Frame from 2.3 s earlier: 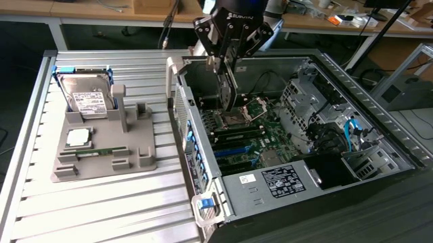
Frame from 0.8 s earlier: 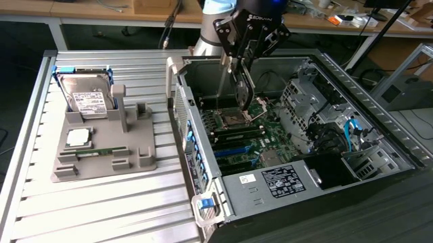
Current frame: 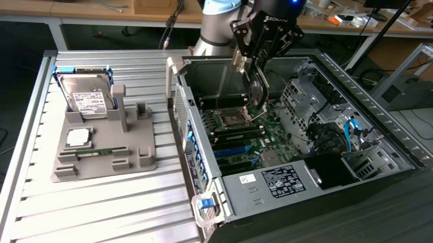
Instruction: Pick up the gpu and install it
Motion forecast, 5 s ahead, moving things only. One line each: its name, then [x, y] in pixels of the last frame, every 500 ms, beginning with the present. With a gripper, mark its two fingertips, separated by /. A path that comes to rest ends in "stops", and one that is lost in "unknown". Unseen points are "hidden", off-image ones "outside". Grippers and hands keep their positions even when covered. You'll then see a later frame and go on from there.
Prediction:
graphics card: [254, 80] [259, 81] [264, 81] [269, 81] [275, 81] [277, 82] [280, 83] [282, 84] [284, 85] [286, 87] [288, 88]
gripper: [255, 71]/[247, 71] [263, 71]/[256, 71] [271, 71]/[263, 71] [276, 72]/[269, 72] [278, 74]/[271, 74] [281, 75]/[274, 75] [284, 76]/[277, 76] [287, 77]/[280, 77] [289, 79]/[282, 79] [291, 81]/[284, 81] [292, 82]/[285, 83]

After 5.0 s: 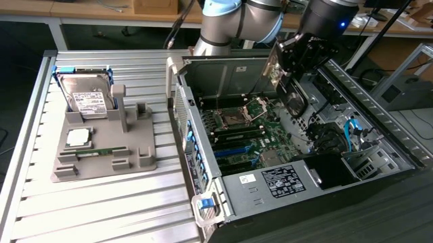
graphics card: [288, 88] [289, 89] [290, 91] [291, 92] [291, 93] [291, 94] stops
gripper: [292, 82]/[285, 83] [293, 84]/[287, 84] [295, 85]/[289, 86] [297, 86]/[291, 87] [298, 88]/[292, 88] [297, 90]/[291, 91] stops

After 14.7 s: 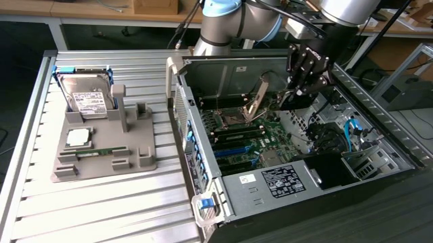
graphics card: [281, 99] [279, 101] [277, 103] [276, 104] [275, 104] [275, 104] [274, 105] [273, 106] stops
gripper: [289, 93]/[293, 99] [286, 95]/[290, 101] [284, 97]/[288, 103] [283, 98]/[286, 104] [281, 97]/[285, 103] [282, 98]/[285, 104] [282, 99]/[285, 105] [281, 100]/[285, 106] [280, 100]/[284, 106] stops

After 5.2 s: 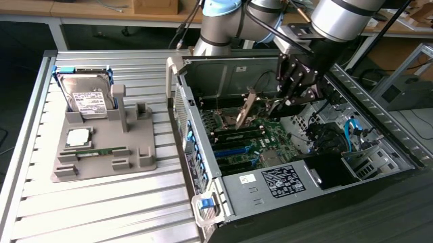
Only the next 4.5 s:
graphics card: [271, 108] [269, 109] [268, 109] [266, 110] [265, 110] [265, 110] [264, 111] [263, 112] [261, 113] [258, 115]
gripper: [278, 102]/[281, 108] [277, 102]/[280, 108] [275, 102]/[279, 108] [274, 103]/[277, 108] [273, 103]/[276, 109] [272, 103]/[275, 109] [271, 104]/[275, 110] [271, 106]/[274, 112] [267, 107]/[271, 113] [265, 109]/[268, 115]

